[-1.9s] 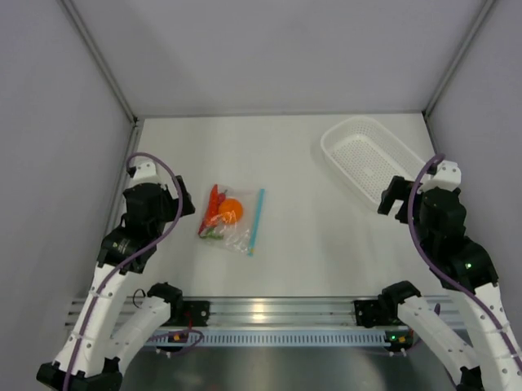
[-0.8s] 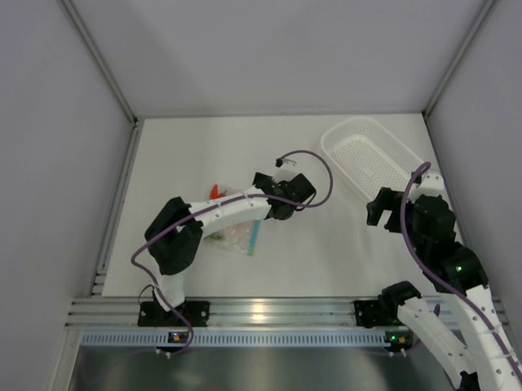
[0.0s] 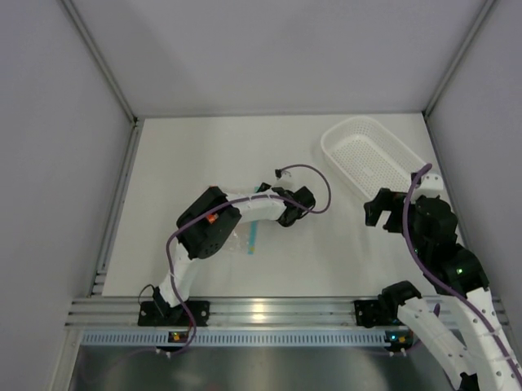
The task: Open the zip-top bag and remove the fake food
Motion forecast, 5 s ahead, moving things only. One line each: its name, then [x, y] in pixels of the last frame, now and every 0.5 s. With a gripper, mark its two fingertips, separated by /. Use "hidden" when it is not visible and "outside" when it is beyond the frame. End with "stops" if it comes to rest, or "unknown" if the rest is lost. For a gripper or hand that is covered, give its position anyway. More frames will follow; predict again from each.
clear zip-top bag with blue seal: [230, 218] [232, 213] [259, 200] [263, 214] [263, 218] [262, 218] [262, 218] [268, 215] [276, 218] [282, 225] [284, 228]
fake orange: hidden hidden [254, 200] [258, 208] [254, 212] [252, 213] [251, 212] [259, 209] [271, 211] [274, 216] [275, 219]
fake carrot: [212, 209] [213, 209] [256, 209] [266, 221] [267, 224] [265, 222] [265, 222] [271, 227] [279, 230] [286, 233] [289, 234]
robot's left gripper: [247, 203]/[254, 206] [252, 195]/[252, 195] [251, 167]/[251, 167] [245, 187]/[245, 187] [240, 191]/[240, 191] [237, 194]/[237, 194] [235, 195]/[236, 193] [230, 184]/[256, 171] [266, 174]/[281, 192] [284, 191]/[282, 219] [294, 208]/[290, 223]
robot's right gripper: [366, 203]/[398, 206] [351, 204]/[380, 204] [303, 212]/[323, 202] [281, 225]/[299, 208] [279, 228]/[290, 217] [276, 218]/[277, 217] [278, 220]/[278, 220] [281, 218]/[281, 218] [288, 217]/[288, 217] [292, 227]/[292, 227] [294, 226]/[294, 226]

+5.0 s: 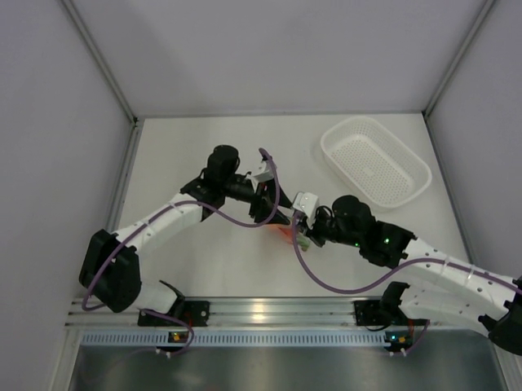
clear zip-top bag with blue seal: [284, 228] [281, 224] [274, 222] [273, 222] [269, 220] [263, 222] stops
fake orange: [275, 219] [272, 218] [266, 221] [263, 221] [258, 219] [253, 220] stops
fake carrot: [289, 234] [287, 231] [285, 232] [283, 232] [278, 227] [272, 229] stops
robot's left gripper: [293, 207]/[290, 222] [297, 219]/[297, 220] [298, 217]/[298, 217] [297, 215]/[297, 215] [297, 206]/[297, 206] [292, 210]/[292, 210] stops
robot's right gripper: [294, 226]/[294, 226] [295, 224]/[295, 224] [296, 220]/[298, 216] [296, 214]/[296, 214] [308, 203]/[308, 203] [304, 208]/[307, 204] [296, 216]/[297, 214] [294, 217]/[294, 217] [297, 210]/[297, 210] [294, 212]/[303, 200] [290, 226]/[302, 207]

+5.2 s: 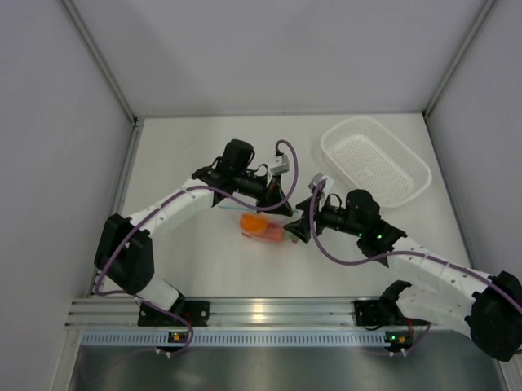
clear zip-top bag with blue seal: [263, 224] [270, 223] [277, 220] [280, 221] [281, 223] [284, 224] [290, 224] [298, 223] [308, 222] [312, 219] [308, 221]
fake orange: [254, 222] [260, 221] [268, 217] [273, 220] [272, 223] [273, 224] [281, 226] [292, 227] [302, 229] [305, 224] [302, 224]
fake carrot: [272, 234] [278, 233] [283, 233] [287, 237] [288, 238] [290, 240] [300, 240] [312, 239] [323, 239] [326, 236] [326, 233]
robot's left gripper: [292, 213]/[292, 213] [293, 211]/[293, 211] [294, 205]/[294, 205] [292, 201]/[293, 207] [296, 195]/[296, 201] [297, 200]/[297, 200] [297, 202]/[297, 202] [290, 201]/[290, 201] [279, 206]/[279, 206] [271, 208]/[271, 208] [278, 190]/[281, 202]
robot's right gripper: [284, 225]/[295, 207] [283, 217]/[283, 217] [291, 207]/[291, 207] [294, 207]/[294, 207] [292, 210]/[292, 210] [293, 210]/[293, 210] [299, 209]/[299, 209] [307, 204]/[307, 204] [323, 201]/[323, 201] [331, 201]/[331, 201] [316, 206]/[316, 206]

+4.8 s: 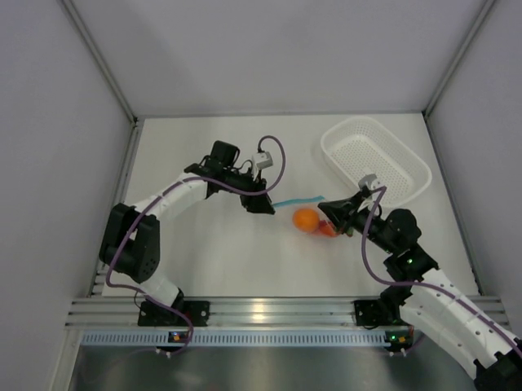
clear zip-top bag with blue seal: [310, 218] [303, 227] [303, 226] [304, 224] [304, 225] [305, 226] [305, 228] stops
fake orange: [306, 220] [295, 231] [298, 229] [300, 225] [299, 227] [300, 230] [300, 232] stops
fake carrot: [329, 229] [319, 243] [320, 240] [320, 237] [320, 237] [322, 240] [322, 241] stops
robot's left gripper: [272, 203]/[275, 212] [285, 190]/[287, 202] [290, 195]/[291, 207] [289, 193]/[290, 205] [286, 190]/[288, 202] [288, 194]/[290, 205] [290, 198]/[292, 208] [292, 201]/[292, 209] [292, 201]/[293, 210] [290, 197]/[292, 207] [290, 205]/[290, 215]
robot's right gripper: [320, 203]/[320, 203] [314, 210]/[314, 210] [314, 210]/[314, 210] [314, 210]/[314, 210] [314, 210]/[314, 210] [313, 210]/[313, 210] [313, 210]/[313, 210] [313, 213]/[313, 213] stops

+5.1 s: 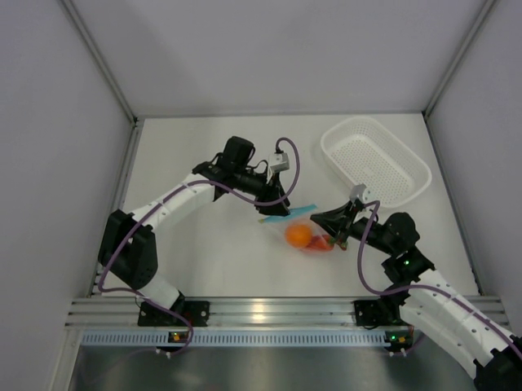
clear zip-top bag with blue seal: [303, 231] [302, 230] [288, 212] [267, 192] [262, 192] [270, 194] [275, 194] [279, 198] [273, 195] [270, 201] [258, 212]
fake orange: [298, 235] [297, 235] [280, 218] [262, 202] [266, 208] [269, 209] [274, 207] [276, 207] [268, 208] [266, 212] [252, 221]
fake carrot: [321, 244] [320, 243] [302, 223] [281, 198] hidden hidden hidden [275, 194] hidden hidden hidden
robot's left gripper: [290, 205]/[290, 215] [293, 213]/[293, 216] [282, 199]/[282, 199] [255, 178]/[255, 178] [256, 185]/[256, 185] [269, 183]/[269, 183] [263, 181]/[263, 181] [261, 182]/[261, 182] [266, 183]/[266, 183] [260, 187]/[260, 187] [249, 194]/[249, 194]
robot's right gripper: [312, 215]/[312, 215] [313, 214]/[313, 214] [310, 209]/[313, 206] [302, 193]/[313, 191] [277, 195]/[292, 196] [279, 183]/[295, 183] [311, 187]/[321, 187] [307, 190]/[316, 190] [291, 183]/[302, 181] [273, 188]/[283, 189] [255, 212]/[269, 214]

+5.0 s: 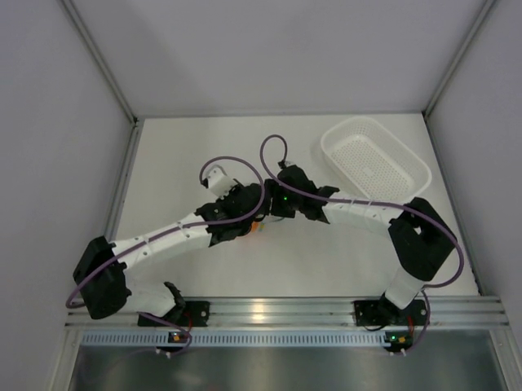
clear zip-top bag with blue seal: [258, 213] [264, 207] [267, 201] [266, 218] [262, 221] [260, 222] [263, 223] [255, 219] [264, 222] [281, 212] [280, 219]
fake orange: [251, 222] [265, 212] [272, 206] [268, 225] [262, 231] [256, 235] [263, 230] [259, 228] [268, 225] [287, 209] [285, 219]
fake carrot: hidden hidden [260, 197] [259, 213] [258, 213] [254, 212] hidden [238, 210] hidden [274, 206] [272, 213]
robot's left gripper: [250, 194]/[250, 194] [249, 194]/[249, 194] [247, 198]/[247, 198] [244, 214]/[244, 214] [249, 209]/[249, 209] [251, 213]/[251, 213] [260, 209]/[260, 209] [261, 204]/[261, 204] [265, 207]/[265, 207] [266, 206]/[266, 206] [264, 214]/[264, 214]
robot's right gripper: [256, 211]/[270, 213] [268, 201]/[282, 201] [278, 176]/[289, 172] [275, 208]/[287, 204] [263, 219]/[276, 216] [263, 238]/[282, 237] [260, 220]/[275, 223] [256, 220]/[277, 224] [274, 209]/[294, 211] [284, 186]/[306, 180] [282, 209]/[301, 202]

